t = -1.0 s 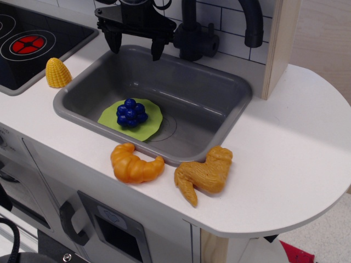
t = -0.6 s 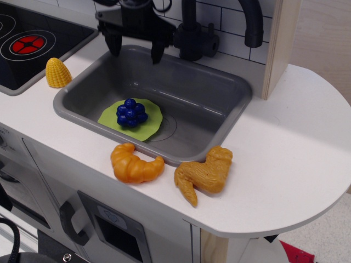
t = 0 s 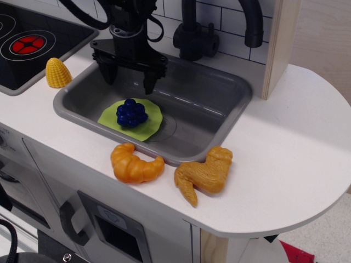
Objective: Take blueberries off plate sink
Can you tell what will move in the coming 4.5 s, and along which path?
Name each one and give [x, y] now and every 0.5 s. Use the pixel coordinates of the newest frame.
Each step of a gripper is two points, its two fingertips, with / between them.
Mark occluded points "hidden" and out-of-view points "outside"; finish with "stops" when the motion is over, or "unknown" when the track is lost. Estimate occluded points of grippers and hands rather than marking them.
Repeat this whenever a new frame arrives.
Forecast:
blue toy blueberry cluster: [132, 113] [132, 113] [132, 113] [130, 114] [128, 114] [123, 101] [151, 101] [167, 125] [177, 141] [179, 142]
black robot gripper: [110, 84]/[148, 94] [109, 93]/[148, 101] [109, 102]/[147, 108] [108, 116]/[145, 121] [109, 122]/[143, 127] [105, 108]/[140, 111] [133, 107]/[168, 112] [149, 131]/[184, 138] [157, 147]/[191, 155] [156, 135]/[200, 137]

